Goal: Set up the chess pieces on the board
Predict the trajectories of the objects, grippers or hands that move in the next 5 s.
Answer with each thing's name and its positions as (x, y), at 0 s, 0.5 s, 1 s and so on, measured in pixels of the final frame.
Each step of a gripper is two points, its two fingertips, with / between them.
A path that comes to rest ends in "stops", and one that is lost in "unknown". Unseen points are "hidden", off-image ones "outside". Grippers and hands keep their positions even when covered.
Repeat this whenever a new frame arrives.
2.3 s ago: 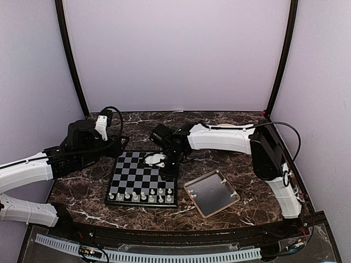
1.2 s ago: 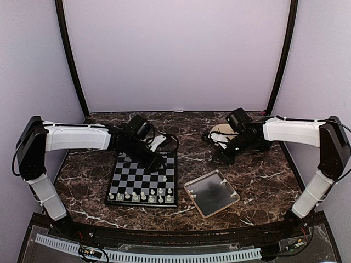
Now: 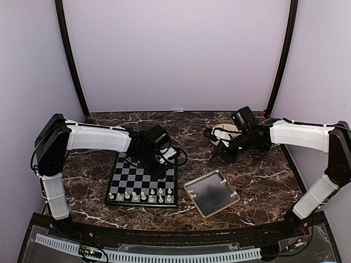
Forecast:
robot's left gripper: (162, 176)/(164, 178) (150, 181)/(151, 182) (145, 186)/(147, 188) (144, 188)/(147, 191) (146, 178)/(150, 183) (152, 157)/(156, 162) (151, 158)/(156, 163) (150, 158)/(156, 163) (150, 158)/(155, 163) (148, 158)/(154, 163) (151, 161)/(155, 167)
robot's right gripper: (210, 161)/(213, 155) (210, 162)/(212, 155) (210, 163)/(212, 156) (209, 163)/(212, 157) (209, 174)/(209, 167) (200, 195)/(198, 189) (196, 198)/(194, 191) (196, 199)/(194, 193) (196, 200)/(194, 194) (192, 201)/(191, 197) (197, 197)/(197, 195)

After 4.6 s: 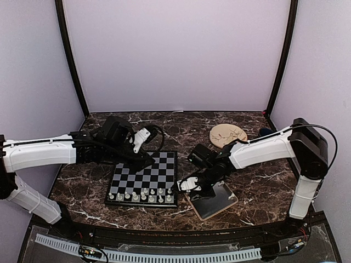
white pawn: (191, 198) (194, 190) hidden hidden hidden hidden hidden (188, 165) (184, 158) stops
robot's left gripper: (149, 157)/(154, 162) (154, 161)/(157, 168) (174, 181)/(174, 191) (186, 176)/(187, 187) (190, 172)/(191, 182) (189, 174)/(190, 179) (188, 172)/(189, 177) (185, 162)/(187, 165) (184, 161)/(184, 163) stops
robot's right gripper: (192, 200)/(191, 197) (196, 191)/(196, 189) (193, 177)/(192, 176) (192, 180)/(192, 179) (192, 179)/(192, 178) (192, 180)/(192, 179) (196, 173)/(195, 171) (202, 158)/(200, 153) (190, 158)/(188, 149) (186, 165)/(184, 157) (185, 162)/(184, 158)

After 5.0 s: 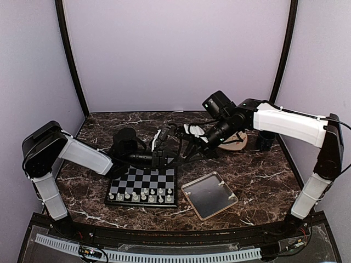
white pawn: (185, 157) (175, 163) (165, 171) (161, 178) (161, 179) (161, 179) (161, 179) (161, 179) hidden hidden (137, 190)
robot's left gripper: (184, 160)/(184, 161) (177, 163)/(178, 165) (136, 142)/(142, 145) (125, 146)/(133, 149) (140, 155)/(145, 158) (160, 170)/(164, 175) (162, 174)/(166, 179) (160, 177)/(162, 180) (153, 178)/(154, 180) (138, 182)/(139, 184) (137, 187)/(138, 188)
robot's right gripper: (185, 162)/(184, 158) (183, 162)/(182, 160) (165, 173)/(165, 171) (162, 183)/(162, 176) (182, 165)/(183, 157) (210, 156)/(213, 149) (209, 152)/(211, 145) (208, 153)/(210, 147) stops

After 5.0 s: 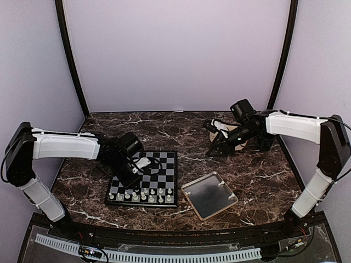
white pawn: (221, 184) (221, 184) (221, 184) (221, 184) (221, 184) hidden hidden hidden (189, 179) (170, 180) (156, 178)
robot's left gripper: (137, 187)/(138, 189) (136, 188)/(139, 191) (139, 174)/(143, 180) (159, 156)/(164, 162) (158, 162)/(163, 167) (159, 162)/(163, 166) (158, 163)/(163, 167) (157, 164)/(162, 168) (154, 159)/(159, 164) (145, 151)/(151, 155) (135, 147)/(142, 151)
robot's right gripper: (207, 155)/(209, 149) (207, 155)/(209, 149) (211, 159)/(212, 153) (218, 175)/(217, 168) (216, 186)/(215, 179) (219, 187)/(218, 182) (220, 187)/(219, 183) (218, 189)/(218, 187) (194, 182)/(194, 180) (166, 170)/(166, 168) (160, 170)/(160, 168)

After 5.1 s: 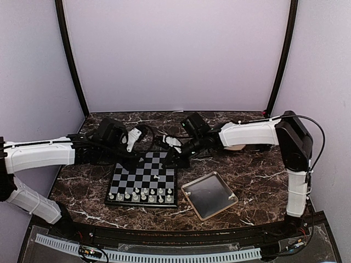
robot's left gripper: (140, 156)/(146, 161) (153, 169)/(159, 178) (164, 172)/(166, 181) (160, 177)/(161, 184) (156, 178)/(157, 184) (154, 177)/(155, 181) (160, 145)/(163, 148) (166, 140)/(169, 144) stops
robot's right gripper: (163, 167)/(164, 164) (195, 156)/(196, 151) (201, 165)/(202, 160) (202, 165)/(202, 160) (202, 165)/(202, 160) (198, 155)/(200, 150) (188, 132)/(191, 132) (174, 141)/(176, 144) (171, 137)/(172, 138) (169, 139)/(169, 140) (169, 141)/(169, 142)

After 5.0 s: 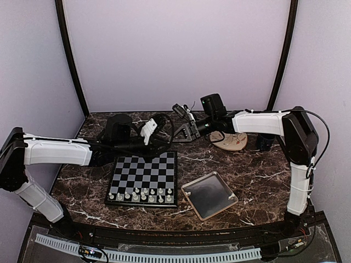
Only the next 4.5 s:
robot's left gripper: (167, 142)/(170, 146) (168, 143)/(170, 146) (168, 142)/(170, 145) (168, 141)/(171, 145) (167, 143)/(170, 147) (169, 155)/(174, 160) (172, 165)/(177, 169) (172, 169)/(174, 172) (161, 166)/(162, 167) (129, 177)/(131, 178)
robot's right gripper: (169, 141)/(169, 142) (169, 143)/(169, 144) (170, 143)/(170, 144) (170, 142)/(170, 143) (171, 143)/(171, 144) (197, 136)/(199, 135) (224, 137)/(229, 132) stops

